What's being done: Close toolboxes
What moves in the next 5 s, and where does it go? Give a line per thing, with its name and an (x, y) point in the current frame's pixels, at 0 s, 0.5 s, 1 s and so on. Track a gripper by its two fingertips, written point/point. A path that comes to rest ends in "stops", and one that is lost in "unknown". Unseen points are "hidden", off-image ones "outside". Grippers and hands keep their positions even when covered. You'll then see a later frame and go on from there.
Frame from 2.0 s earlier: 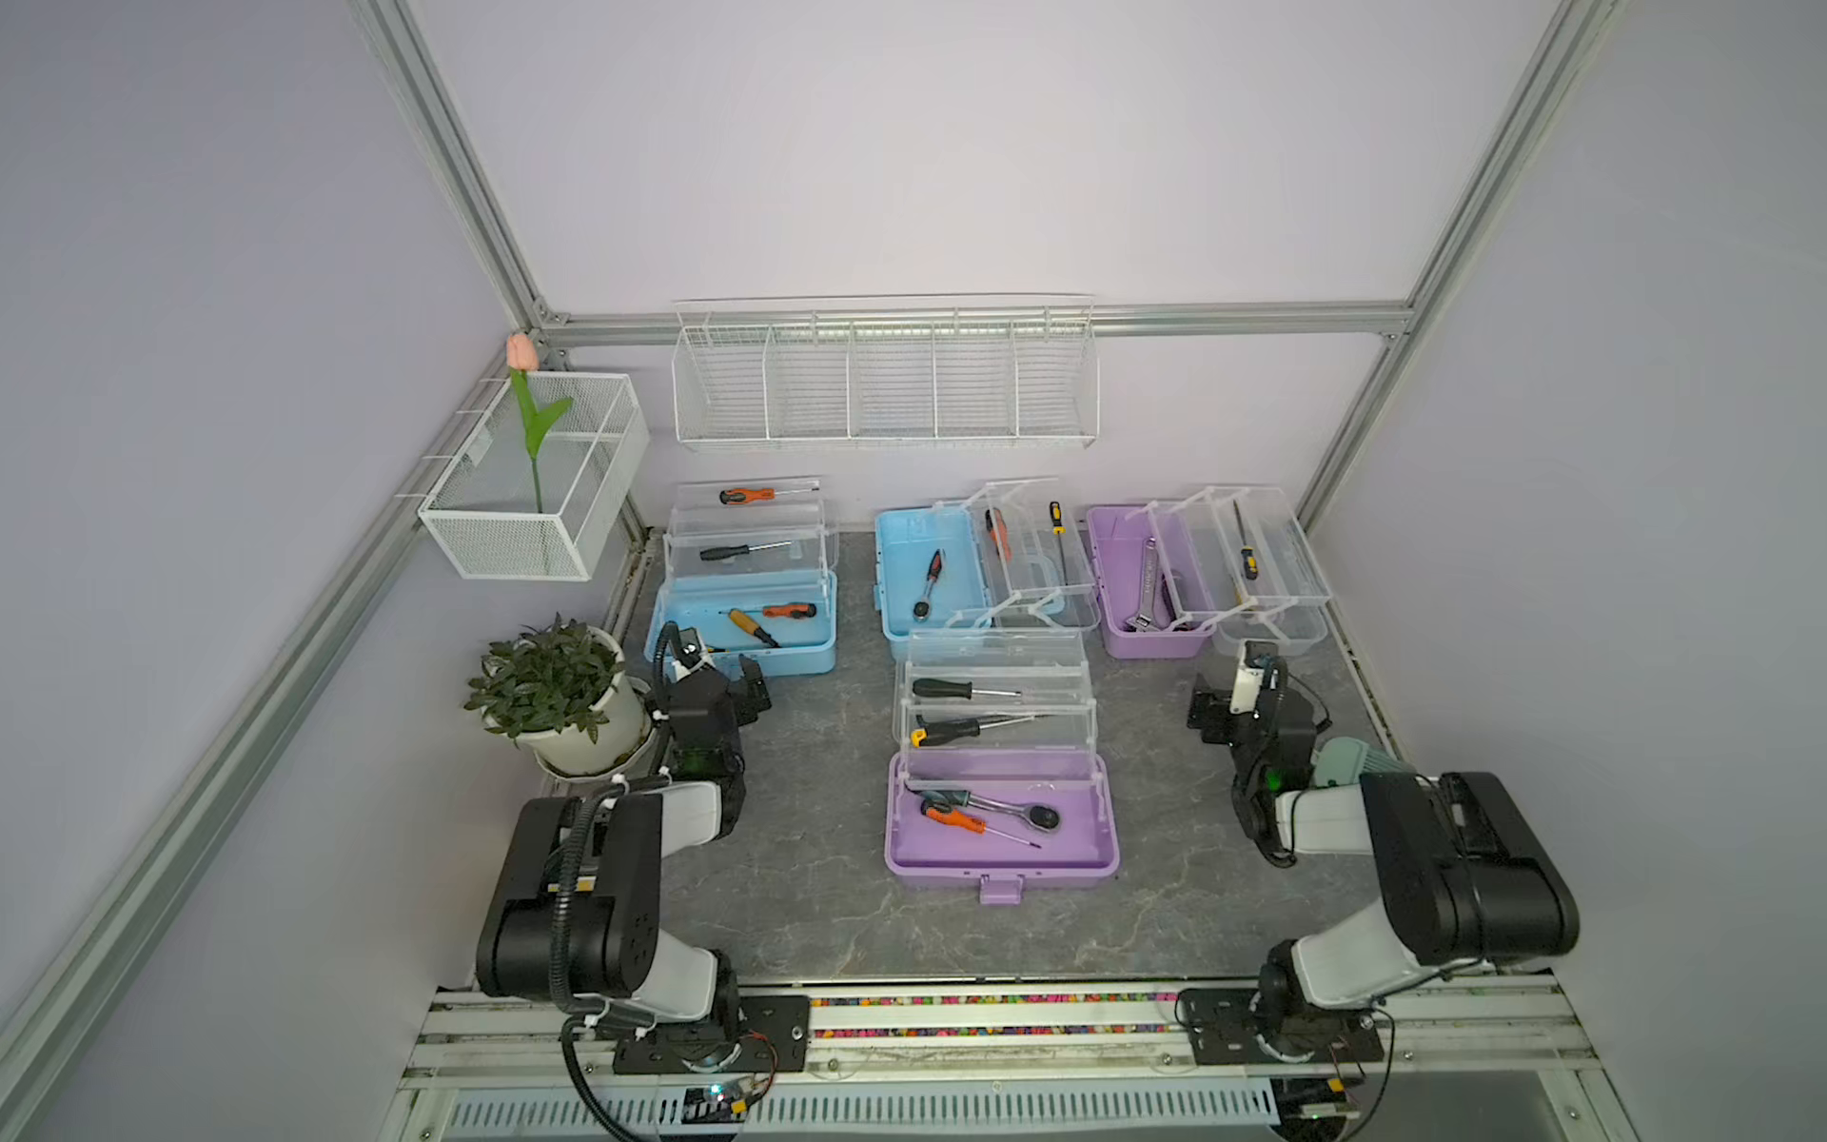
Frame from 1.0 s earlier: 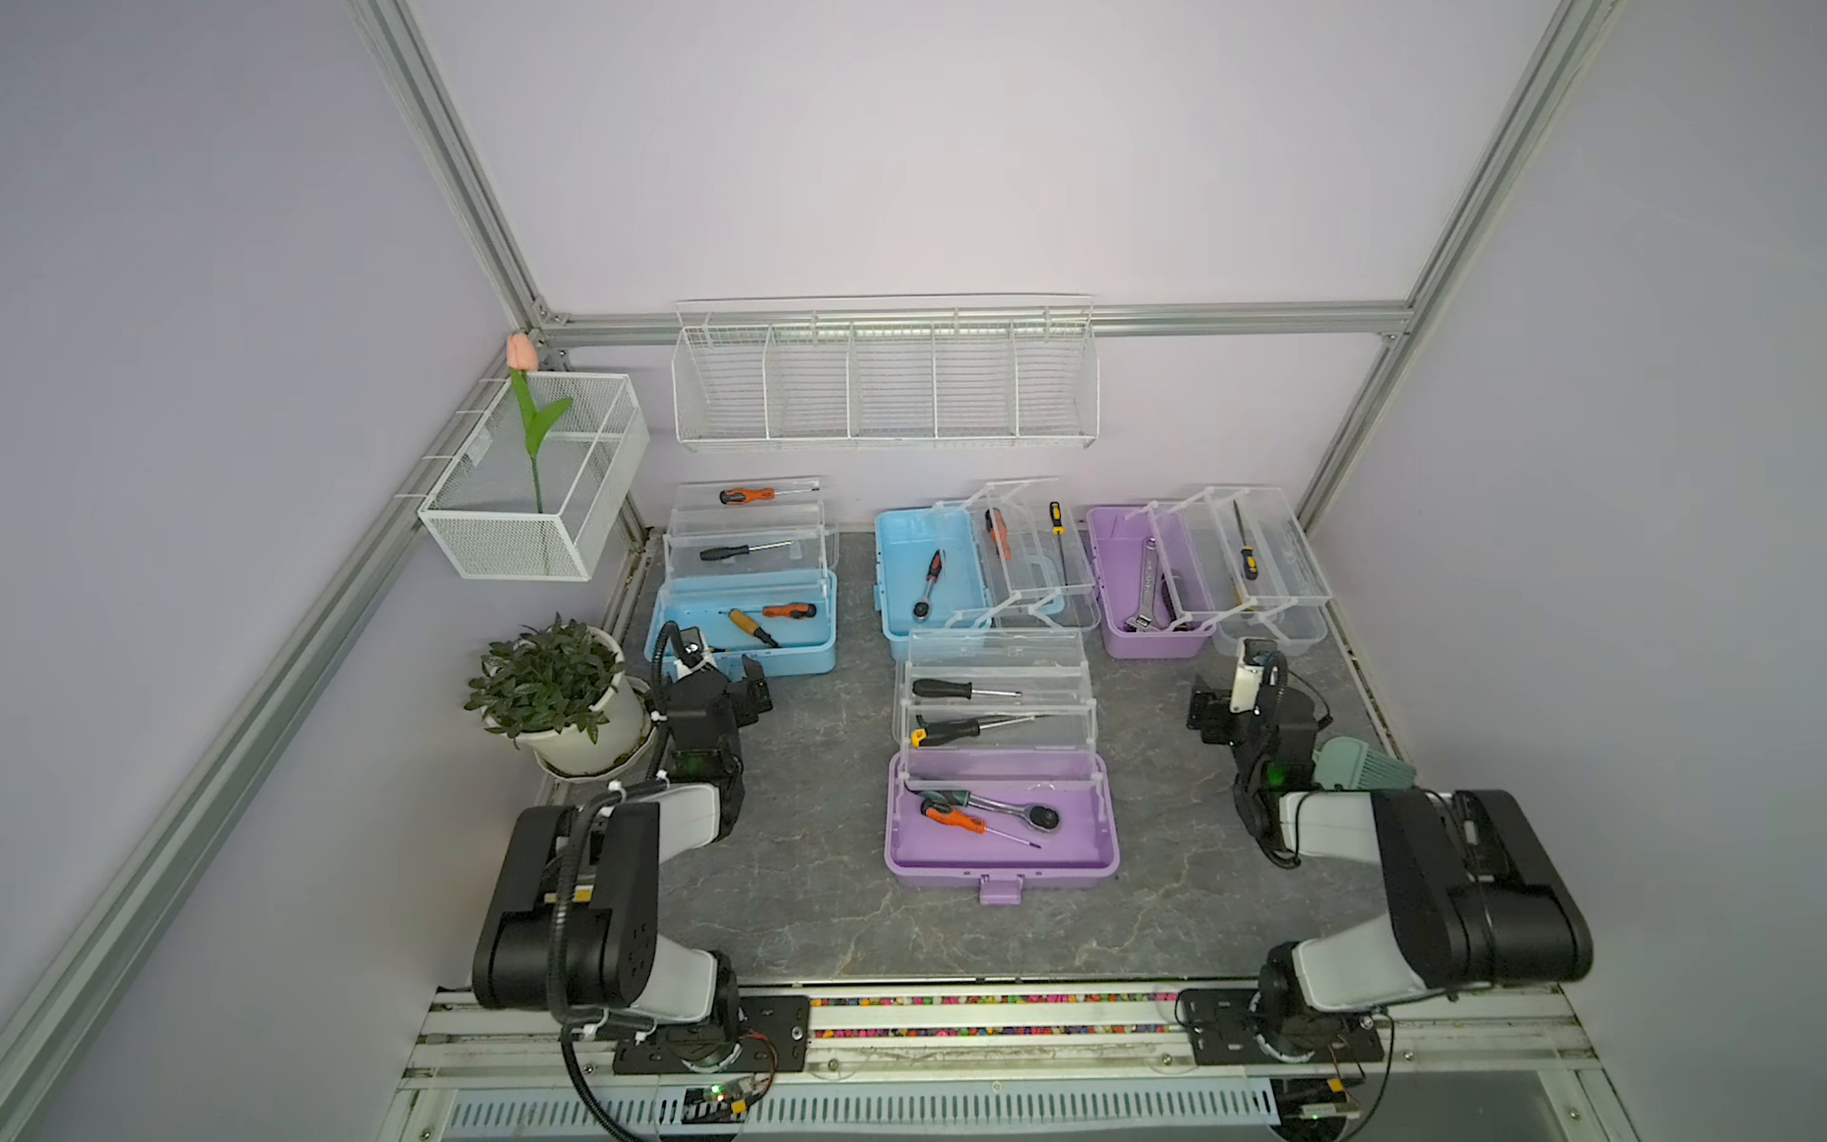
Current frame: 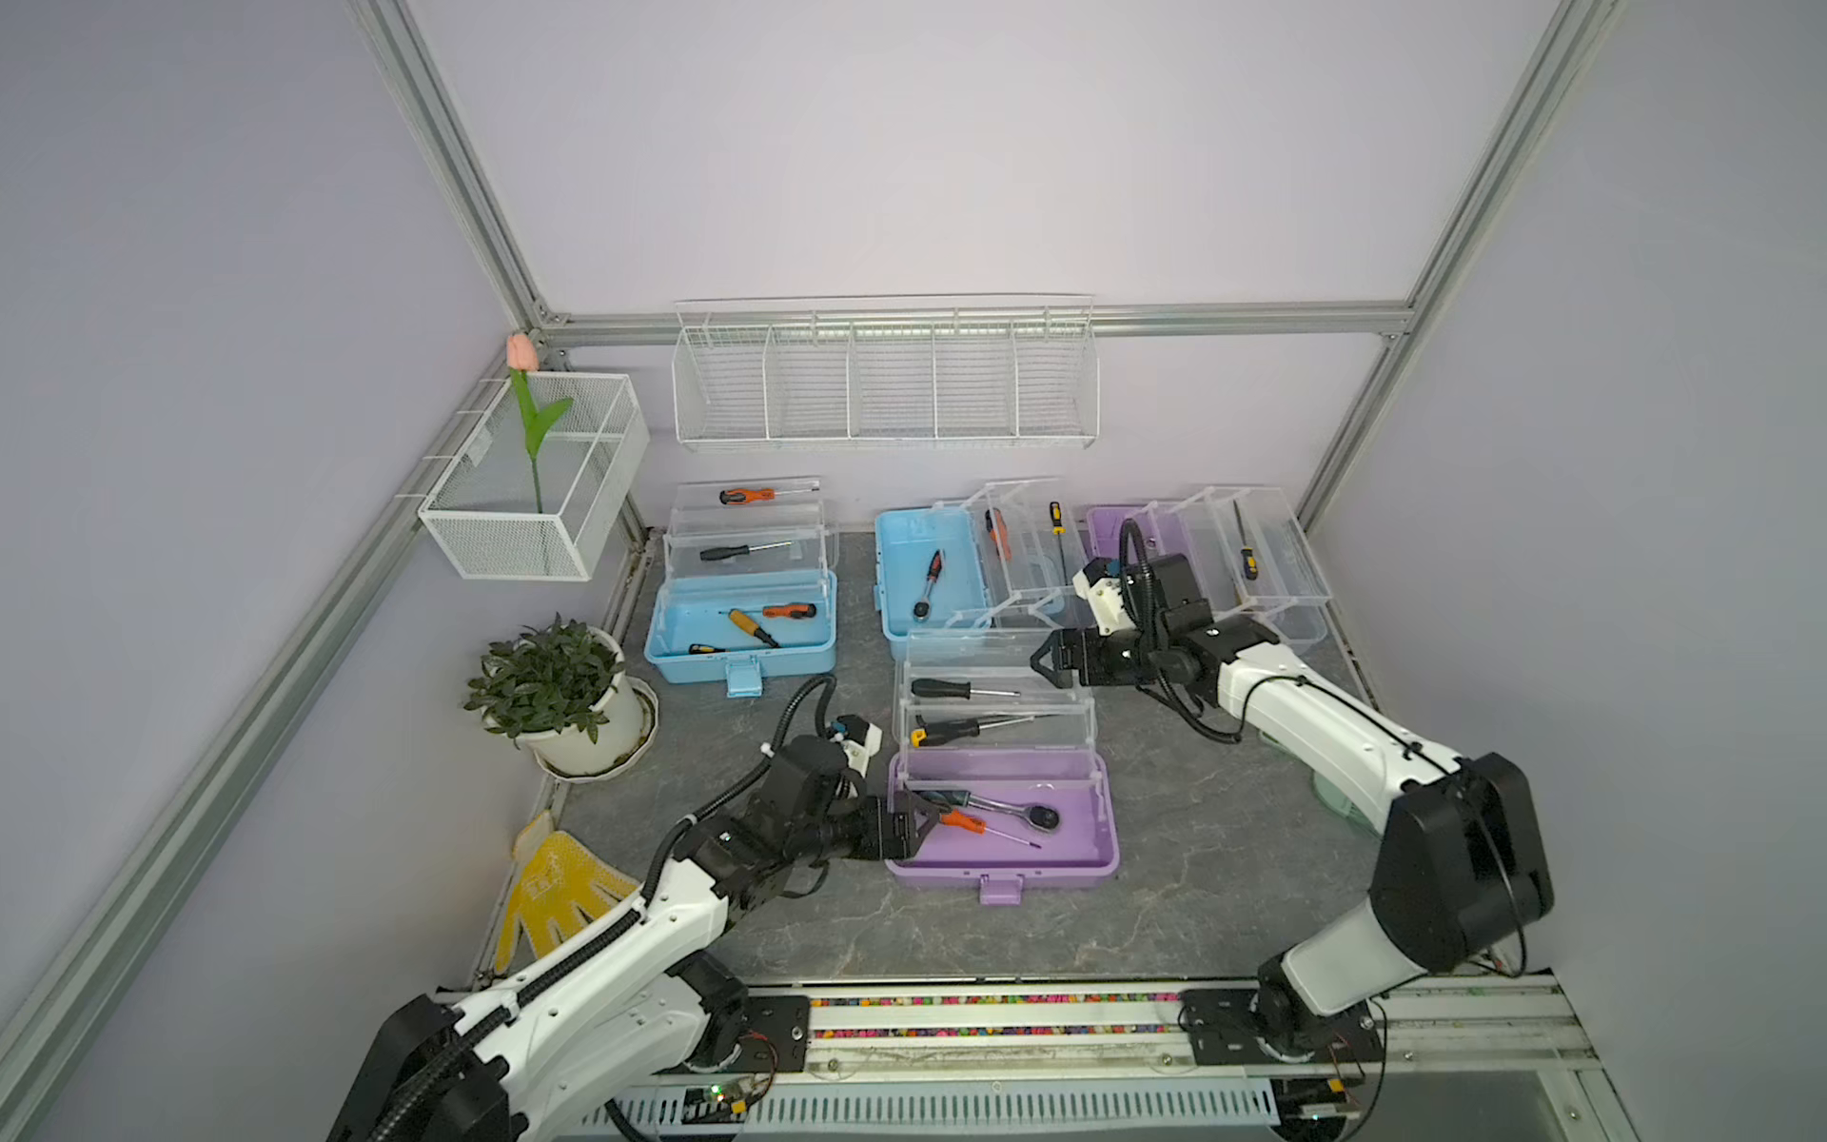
robot's left gripper: (881, 814)/(935, 814) (919, 854)/(970, 855) (924, 807)/(976, 827) (844, 729)/(907, 738) (797, 704)/(861, 699) (776, 725)/(844, 717) (789, 742)/(847, 733) (808, 789)/(852, 780) (827, 811)/(857, 803) (857, 808)/(863, 807) (847, 797)/(851, 796)
robot's right gripper: (1031, 662)/(1083, 660) (965, 657)/(1014, 645) (1029, 667)/(1088, 657) (1098, 795)/(1175, 803) (1083, 804)/(1133, 808) (1102, 786)/(1128, 787) (1104, 730)/(1118, 728) (1101, 711)/(1141, 705) (1096, 745)/(1129, 745) (1100, 735)/(1126, 737) (1098, 734)/(1115, 736)

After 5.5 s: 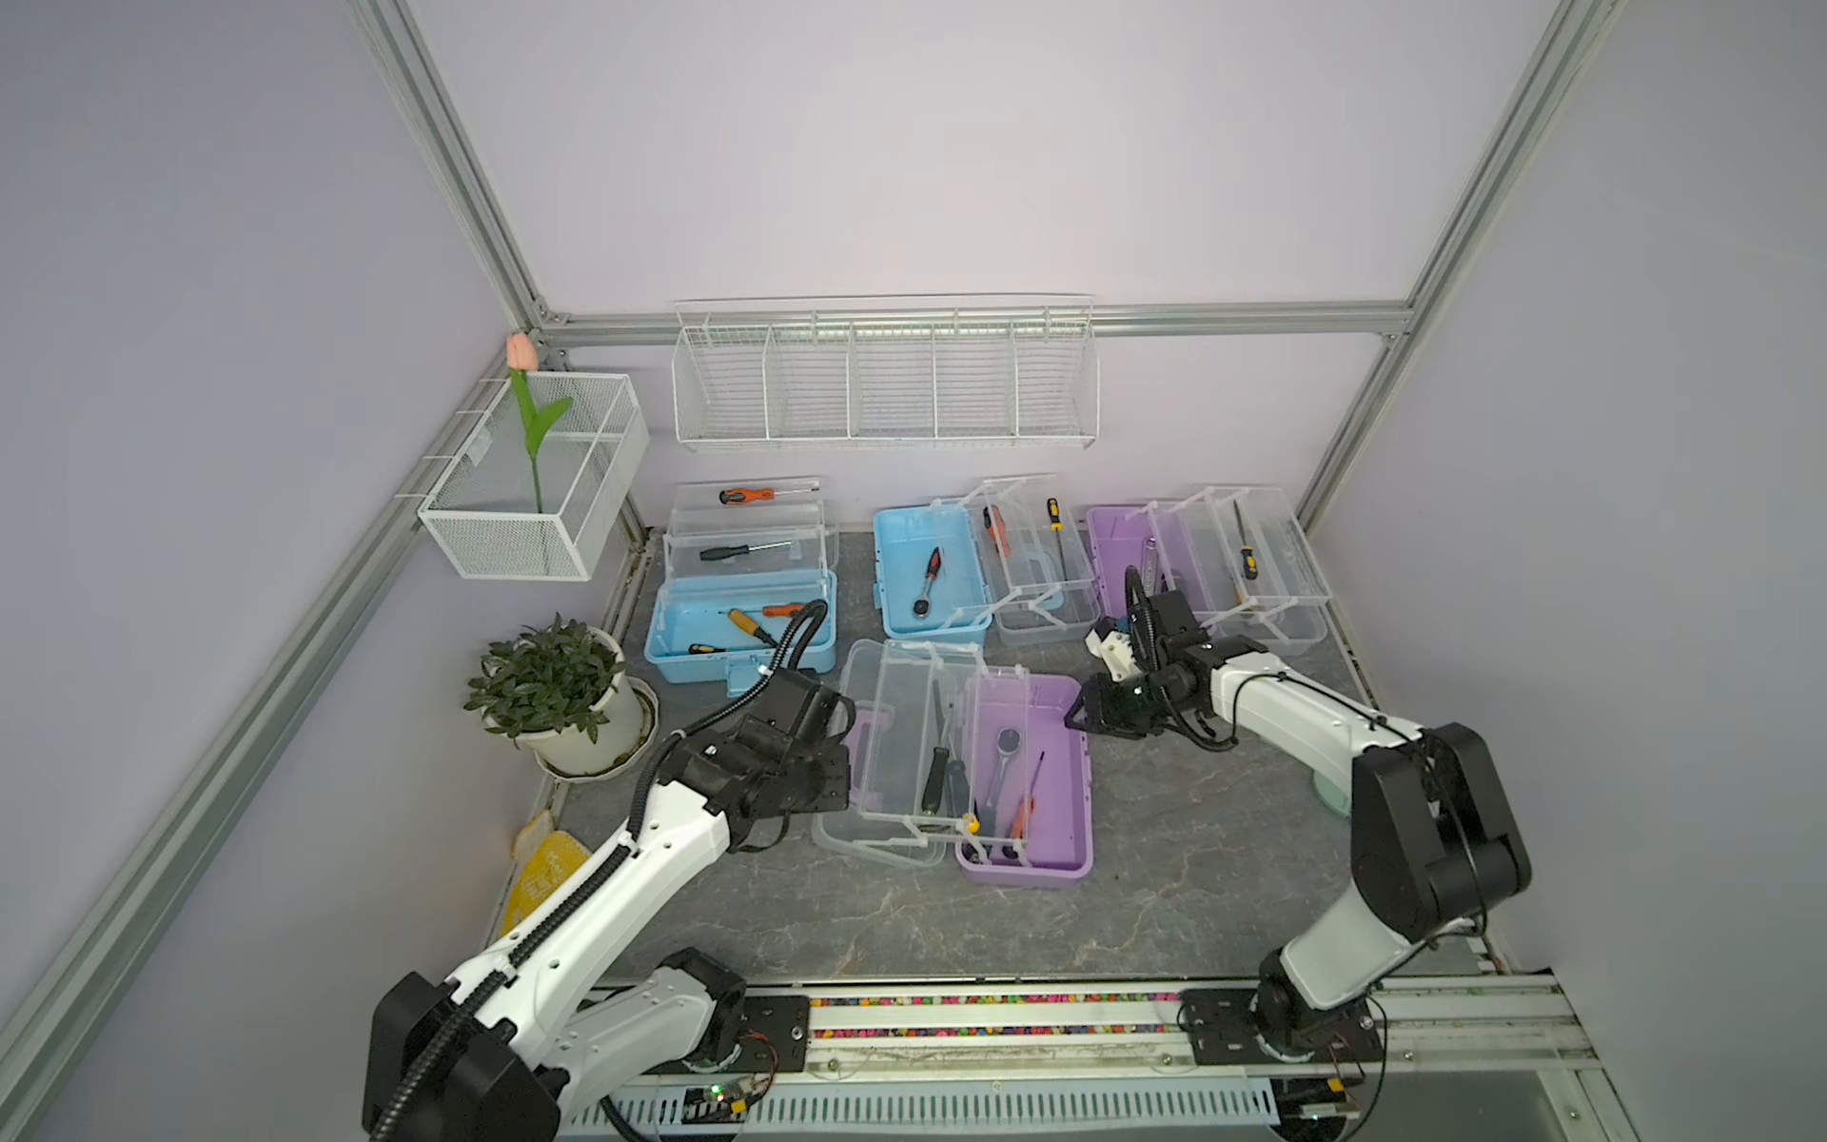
purple toolbox with clear lid: (962, 765) (949, 759) (967, 759) (991, 764) (1012, 770) (1016, 771) (1016, 771) (991, 766) (985, 765) (970, 759) (962, 757)
robot's left gripper: (825, 778)/(829, 778) (827, 760)/(831, 760) (870, 733)/(889, 734) (975, 713)/(1004, 721) (1049, 727)/(1078, 737) (1004, 715)/(1066, 738) (963, 721)/(1027, 738) (920, 721)/(975, 724) (853, 759)/(916, 756) (881, 709)/(956, 717) (890, 730)/(962, 737)
robot's right gripper: (1066, 722)/(1086, 726) (1054, 722)/(1068, 726) (1053, 725)/(1069, 729) (1050, 724)/(1071, 729) (1101, 701)/(1130, 708) (1120, 708)/(1152, 717) (1117, 714)/(1154, 725) (1089, 733)/(1122, 745) (1052, 759)/(1079, 773) (1031, 744)/(1055, 751) (1055, 722)/(1083, 730)

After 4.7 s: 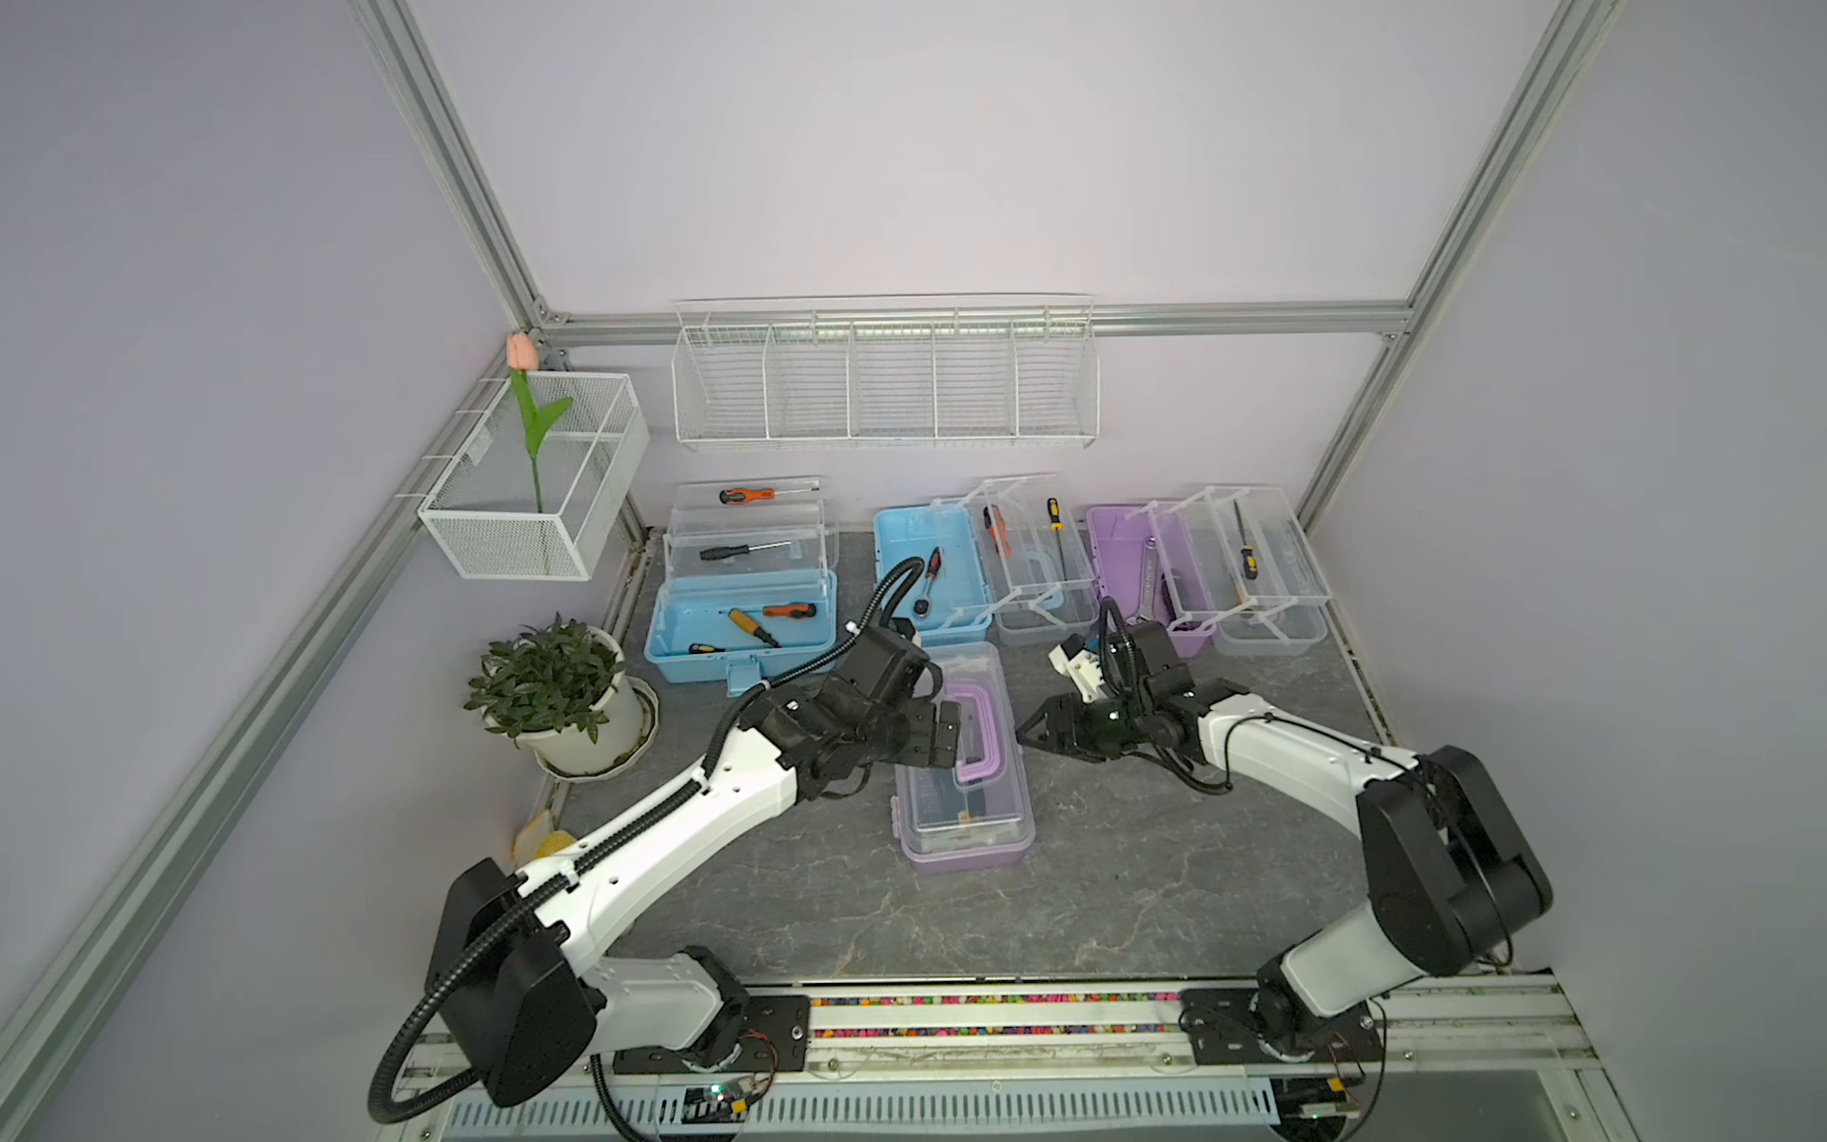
robot's left gripper: (881, 721)/(956, 730) (896, 730)/(968, 734) (890, 733)/(948, 728) (869, 738)/(919, 725) stops
robot's right gripper: (1017, 737)/(1040, 743) (1073, 730)/(1103, 737) (1080, 738)/(1110, 745) (1022, 748)/(1045, 760) (1008, 752)/(1020, 759) (1002, 754)/(1011, 759) (1007, 756)/(1011, 758) (1017, 744)/(1023, 747) (1003, 739)/(1014, 749) (1016, 733)/(1026, 740) (1014, 729)/(1026, 738)

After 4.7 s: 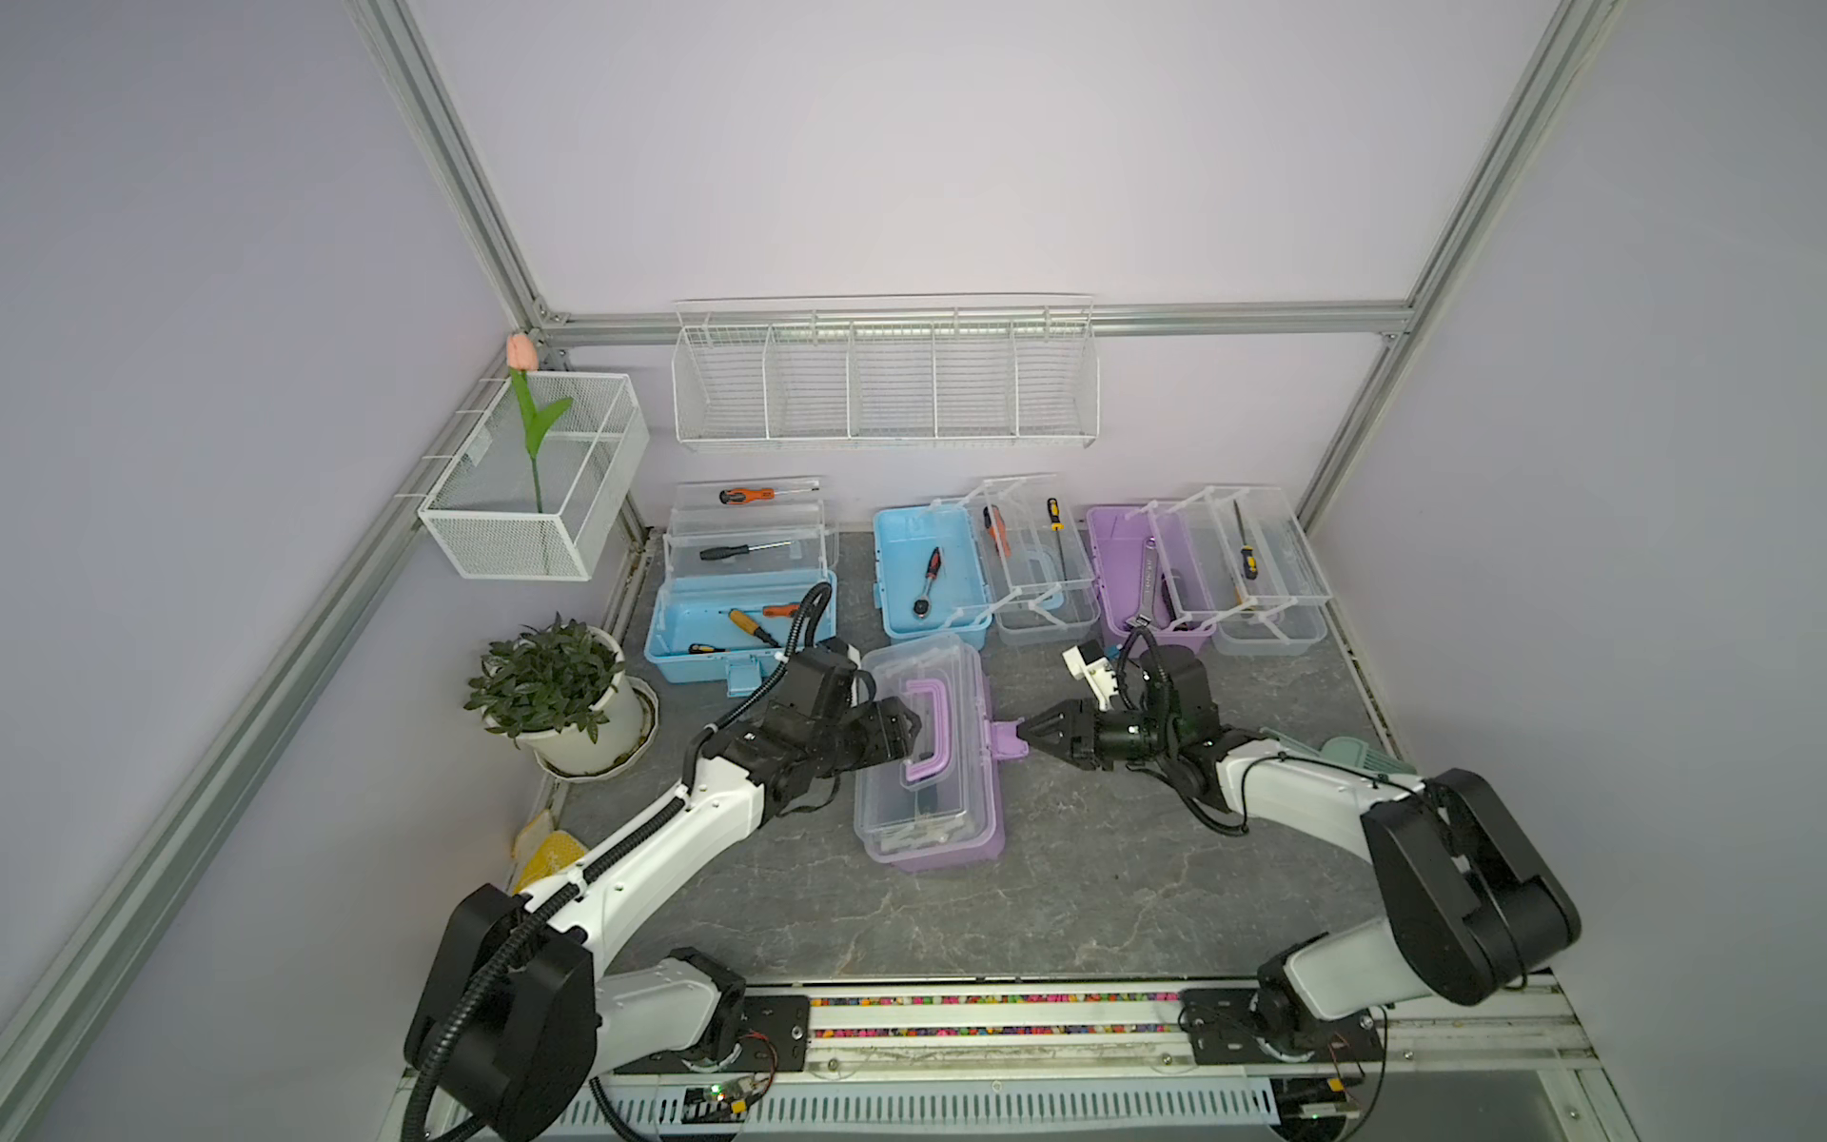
robot's left gripper: (865, 739)/(913, 725) (866, 739)/(914, 726) (868, 739)/(916, 726) (874, 735)/(934, 721) (880, 744)/(944, 730) (883, 746)/(947, 734) stops

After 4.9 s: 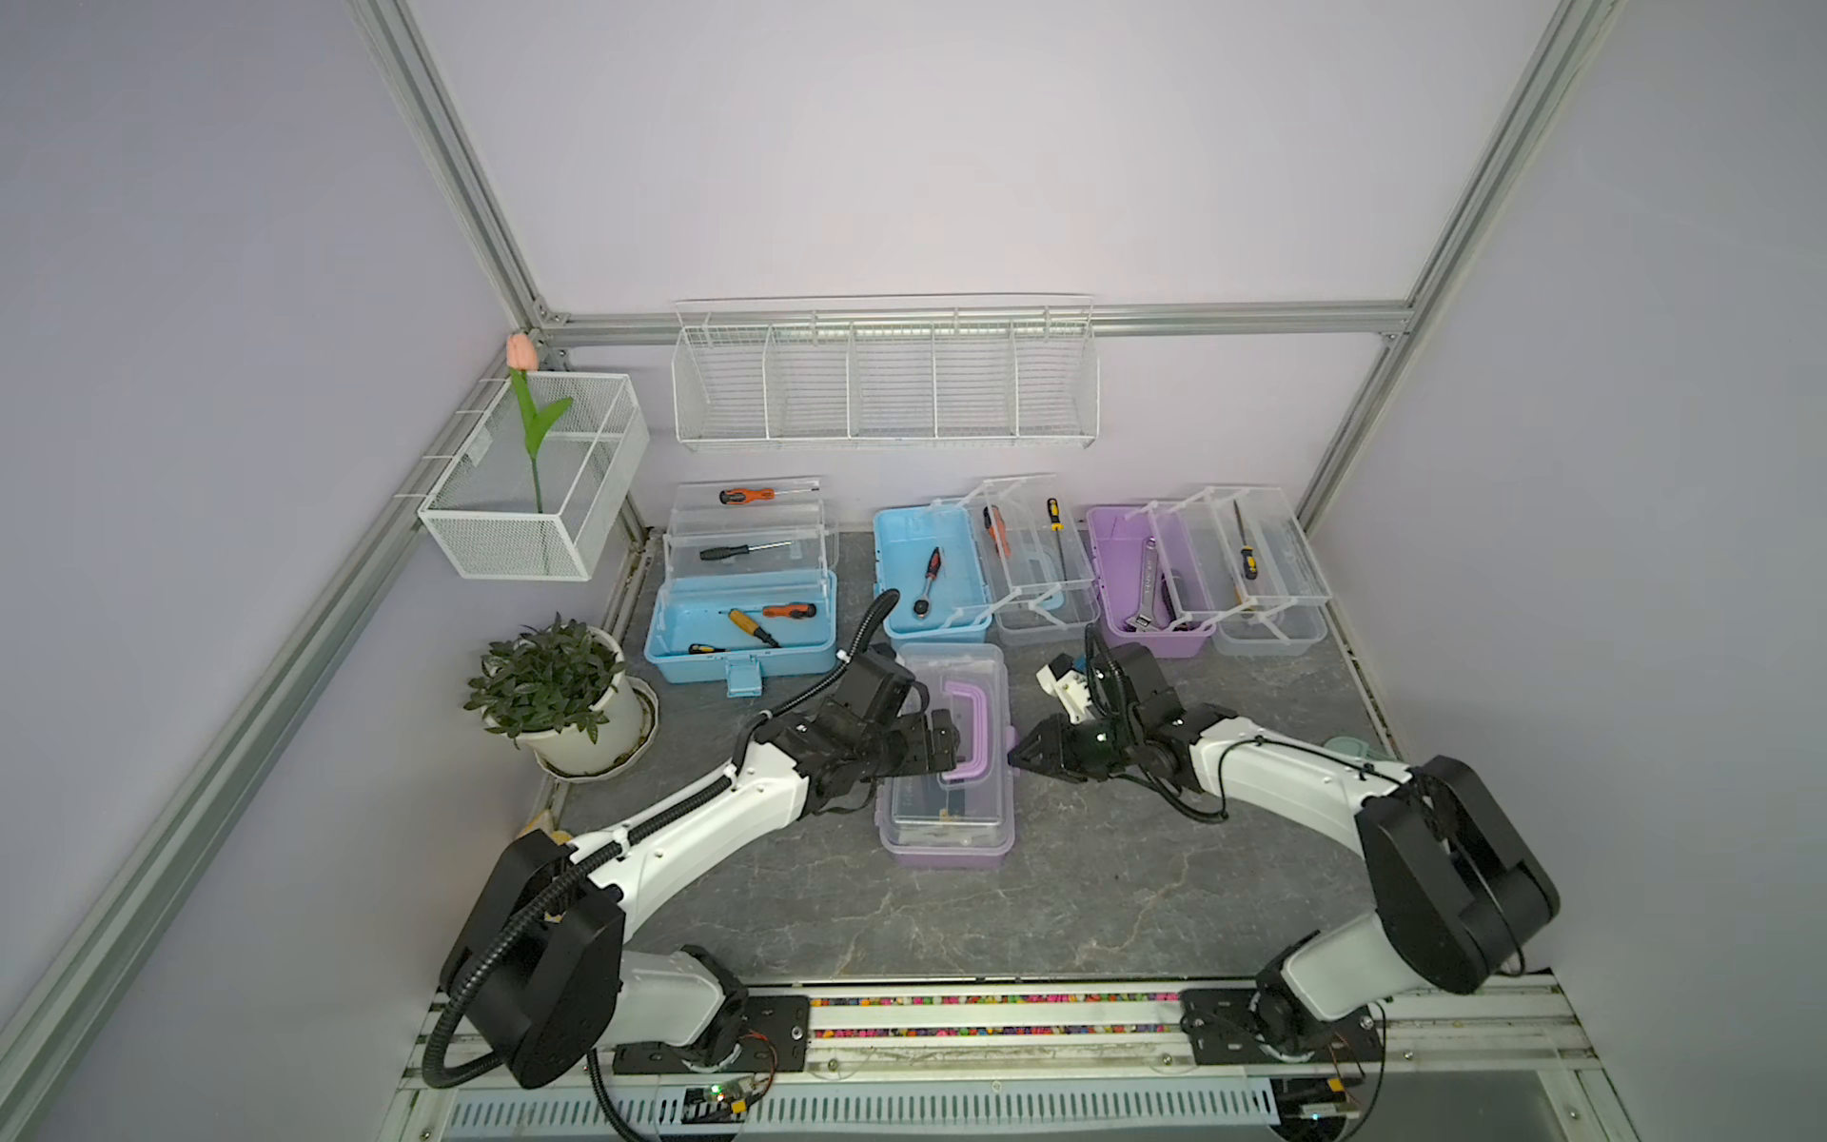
robot's left gripper: (889, 748)/(956, 739) (886, 747)/(954, 739) (882, 740)/(951, 732) (875, 735)/(941, 726) (875, 735)/(941, 727) (877, 731)/(939, 723) (874, 728)/(936, 723) (847, 709)/(919, 717) (758, 662)/(835, 659) (731, 623)/(801, 618) (732, 629)/(801, 629)
robot's right gripper: (1008, 760)/(1019, 763) (1048, 734)/(1059, 737) (1003, 744)/(1012, 745) (984, 719)/(992, 721) (1014, 751)/(1024, 751) (991, 754)/(1001, 754) (1021, 720)/(1038, 719) (1161, 673)/(1193, 679) (1022, 713)/(1069, 703) (955, 724)/(1001, 709) (1003, 715)/(1041, 705)

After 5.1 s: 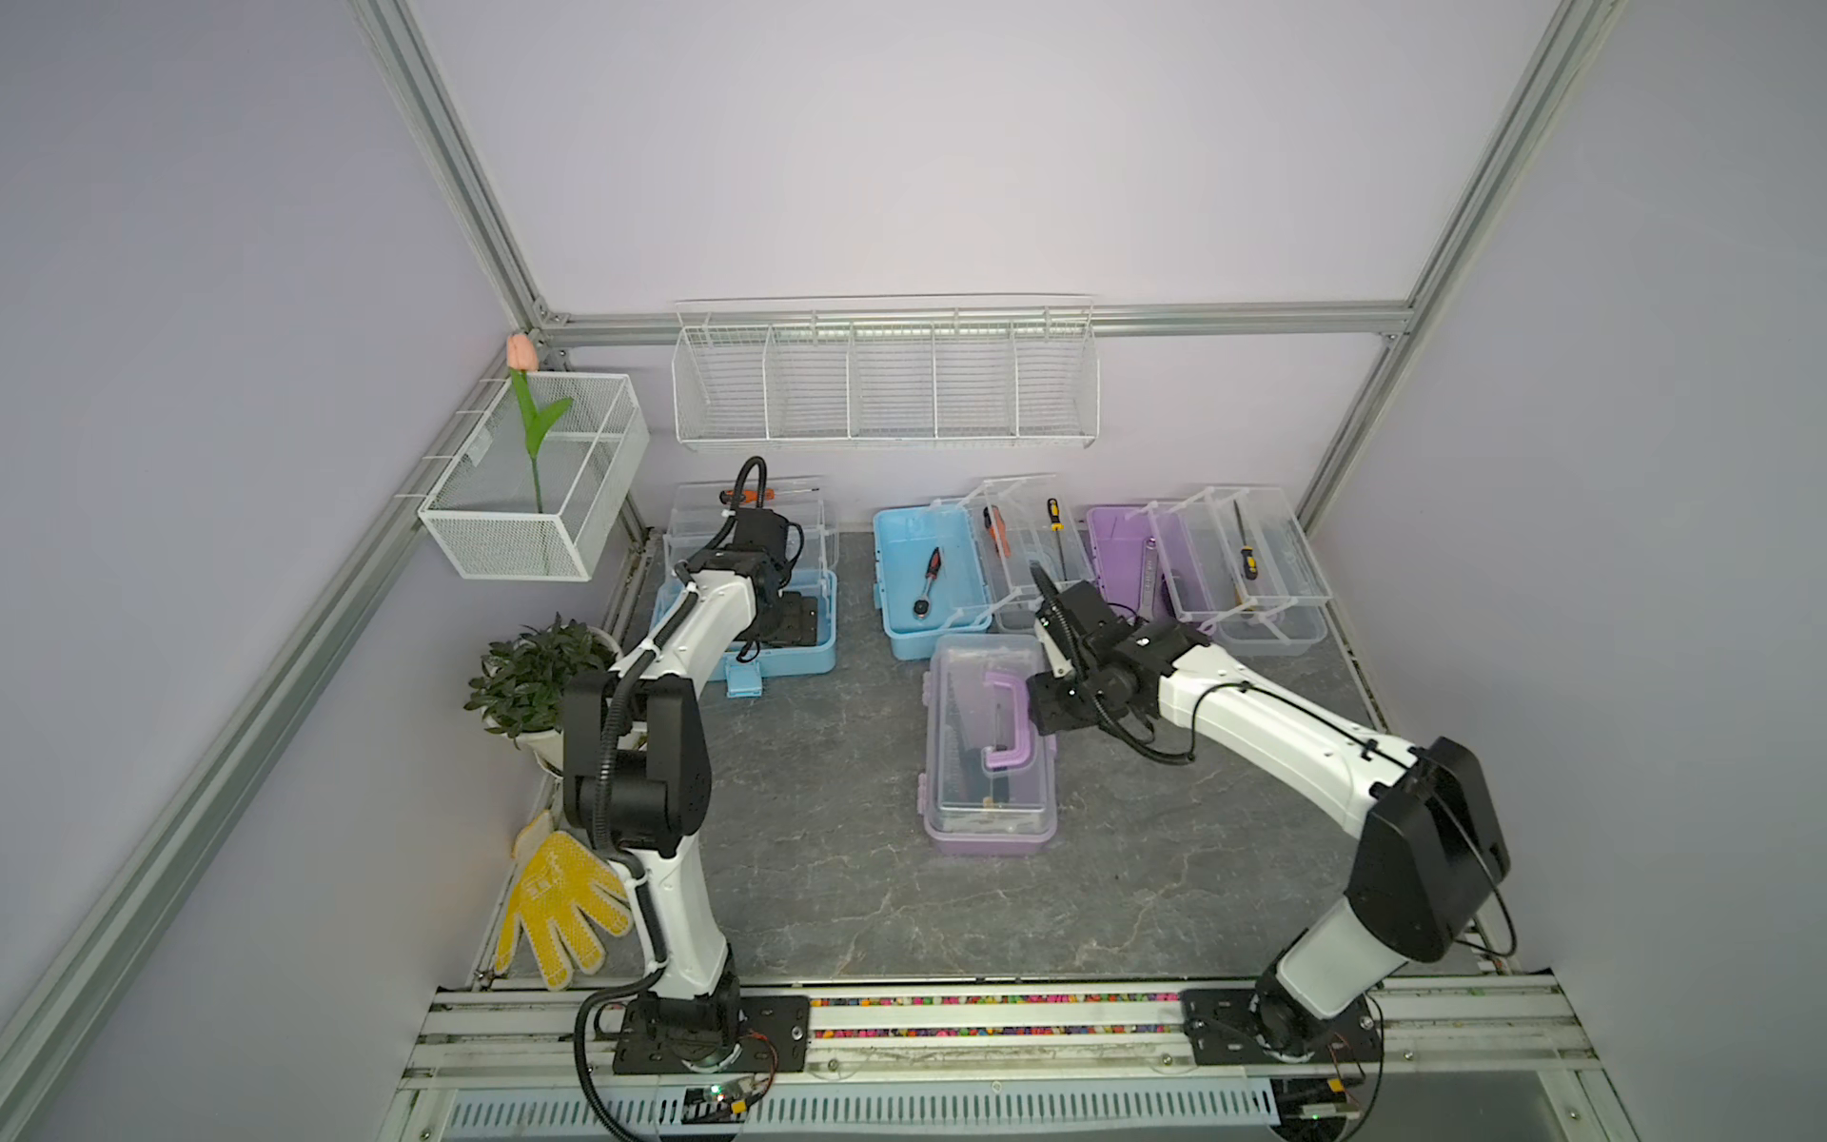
purple toolbox with clear lid: (988, 742) (1070, 739) (1070, 739) (1070, 739) (1070, 739) (1080, 740) (1102, 742) (1125, 744) (1141, 745) stops
blue toolbox with screwdrivers: (745, 585) (745, 585) (736, 594) (785, 651) (820, 686) (831, 688) (832, 688) (833, 688) (844, 692) (870, 703) (893, 711)
robot's left gripper: (735, 633)/(803, 633) (745, 604)/(809, 604) (817, 660)/(871, 666) (889, 715)/(942, 719) (953, 697)/(1008, 688) (967, 640)/(1024, 627) (798, 600)/(869, 587) (735, 616)/(804, 597) (713, 575)/(779, 560) (734, 649)/(795, 624) (785, 674)/(846, 648)
robot's right gripper: (1037, 713)/(1076, 706) (1125, 707)/(1174, 704) (1117, 721)/(1164, 718) (1116, 727)/(1163, 725) (1126, 740)/(1171, 738) (1050, 761)/(1088, 749) (957, 709)/(995, 700) (965, 712)/(1004, 702) (1040, 727)/(1083, 718) (1030, 730)/(1075, 722) (999, 731)/(1043, 728)

